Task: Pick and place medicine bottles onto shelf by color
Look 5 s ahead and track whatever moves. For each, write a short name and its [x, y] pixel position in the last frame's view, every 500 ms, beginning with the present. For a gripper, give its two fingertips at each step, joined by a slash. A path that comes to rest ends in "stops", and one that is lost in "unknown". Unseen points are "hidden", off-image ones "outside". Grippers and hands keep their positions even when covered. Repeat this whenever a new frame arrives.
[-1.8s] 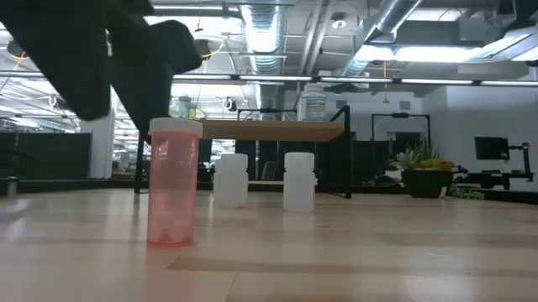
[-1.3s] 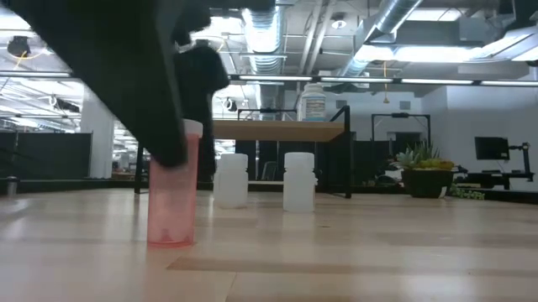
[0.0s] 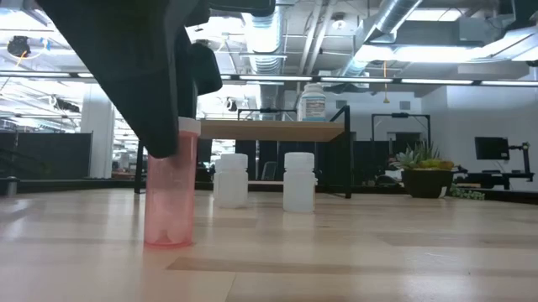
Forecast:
red translucent pill bottle: [171, 182] [194, 86] [208, 13] [190, 33] [198, 65] [203, 90] [202, 103] [201, 107] [200, 110] stops
robot's left gripper: [183, 164]/[167, 156] [217, 89]/[212, 75] outside [191, 33]/[188, 29] [196, 67]/[195, 64] [207, 93]/[206, 91] [200, 101]/[199, 99] [197, 109]/[196, 107] [200, 109]/[199, 108] [201, 110]/[199, 107] [204, 105]/[202, 102]
robot's right gripper: outside/[528, 32] outside/[528, 32] outside/[527, 32] outside/[520, 34] [493, 7]/[505, 40] [484, 12]/[498, 43] stops

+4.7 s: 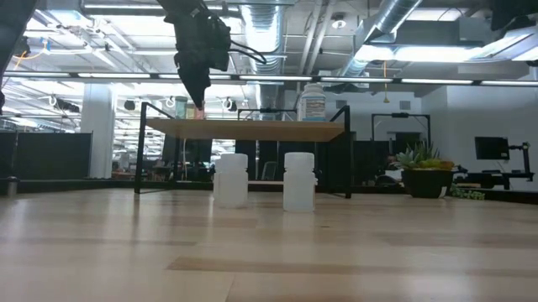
robot's left gripper: [201, 110]/[199, 107] [208, 98]/[206, 95] [208, 72]/[205, 66] [192, 71]/[190, 63] [172, 81]/[173, 78] [172, 110]/[173, 110] [176, 114]/[177, 116] [178, 113]/[179, 115] [175, 77]/[175, 73] [154, 39]/[151, 26] [181, 40]/[168, 14]
robot's right gripper: [484, 12]/[499, 43] [484, 11]/[499, 42] [484, 11]/[499, 42] [484, 11]/[499, 42] [484, 11]/[499, 42] [484, 11]/[499, 42] [484, 11]/[499, 42] [484, 11]/[499, 42] [484, 11]/[498, 42] [400, 22]/[398, 54] [410, 57]/[406, 82]

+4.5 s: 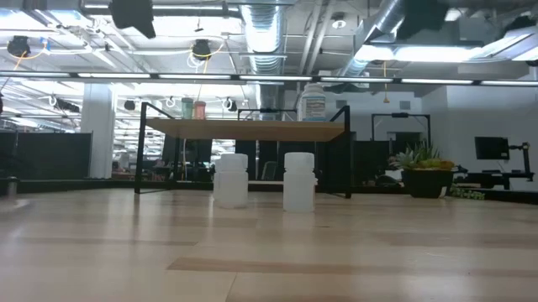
small white plastic bottle: [299, 182] [299, 182] [299, 182] [299, 182] [299, 182] [299, 182] [298, 182] [279, 102] [258, 96] [253, 104] [251, 110]
robot's left gripper: [154, 39]/[151, 26] [181, 40]/[168, 14] [280, 94]/[273, 84] [306, 142]/[300, 140] [305, 153]/[297, 153] [306, 174]/[298, 176] [307, 173]/[302, 174] [287, 96]/[284, 91] [263, 86]/[262, 83] [252, 102]/[254, 101] [253, 108]/[254, 107]
robot's right gripper: [400, 22]/[398, 54] [410, 57]/[406, 82] [489, 20]/[483, 53] [510, 10]/[502, 44] [518, 12]/[508, 45] stops

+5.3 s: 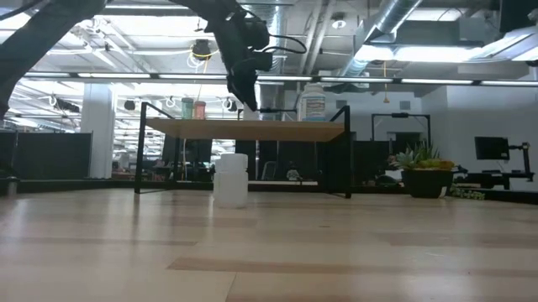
robot's left gripper: [252, 111]/[254, 109] [251, 111]/[254, 109] [261, 95]/[264, 92] [249, 72]/[249, 63] [259, 43]/[255, 29] [219, 48]/[213, 34] [220, 115]/[213, 106] [193, 160]/[182, 159] [220, 177]/[213, 179] [243, 169]/[240, 169] [248, 176]/[246, 177]
robot's right gripper: [517, 13]/[508, 46] [517, 12]/[510, 45] [517, 12]/[510, 45] [517, 12]/[511, 45] [519, 12]/[512, 45] outside/[528, 36] outside/[521, 37] outside/[520, 35] stops

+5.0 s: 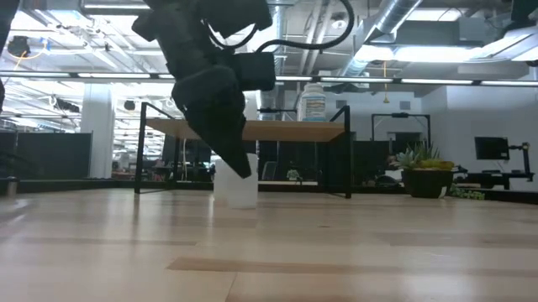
small white plastic bottle: [242, 180] [243, 180] [253, 141] [247, 92] [238, 85] [241, 95] [242, 104] [238, 109] [236, 111] stops
robot's left gripper: [248, 176]/[246, 177] [248, 173]/[247, 174] [256, 148]/[256, 147] [260, 75]/[257, 71] [242, 81]/[240, 78] [254, 89]/[254, 86] [245, 102]/[245, 100] [240, 105]/[239, 103] [238, 105]/[238, 104] [237, 107]/[236, 104] [242, 75]/[243, 70]

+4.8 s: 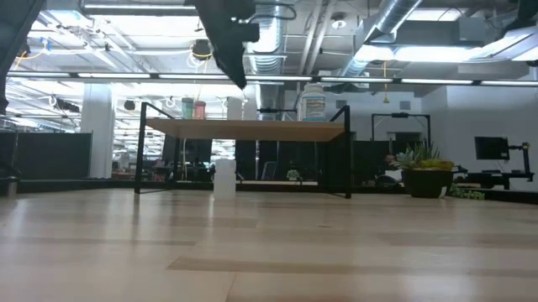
small white plastic bottle: [224, 180] [224, 180] [224, 180] [224, 180] [224, 180] [224, 180] [224, 180] [234, 147] [245, 117] [253, 96] [252, 103]
robot's left gripper: [242, 90]/[243, 88] [228, 57]/[225, 47] [201, 54]/[194, 40] [195, 124]/[190, 118] [209, 160]/[205, 162] [228, 168]/[227, 172] [231, 167]/[231, 170] [238, 150]/[238, 149] [263, 58]/[264, 53] [258, 87]/[260, 85] [255, 93]/[257, 91]

